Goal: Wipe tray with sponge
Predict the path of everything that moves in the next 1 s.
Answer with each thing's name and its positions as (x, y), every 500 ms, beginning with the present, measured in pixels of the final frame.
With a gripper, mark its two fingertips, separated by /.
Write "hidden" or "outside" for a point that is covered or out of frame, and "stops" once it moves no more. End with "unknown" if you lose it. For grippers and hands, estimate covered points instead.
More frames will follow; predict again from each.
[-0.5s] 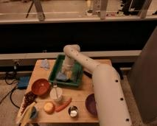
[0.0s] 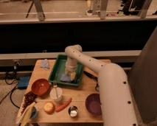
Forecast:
blue sponge: (66, 78) (70, 74) (68, 71)
robot's right gripper: (68, 79)/(67, 78) (73, 74)/(72, 74) (70, 71)/(70, 71)

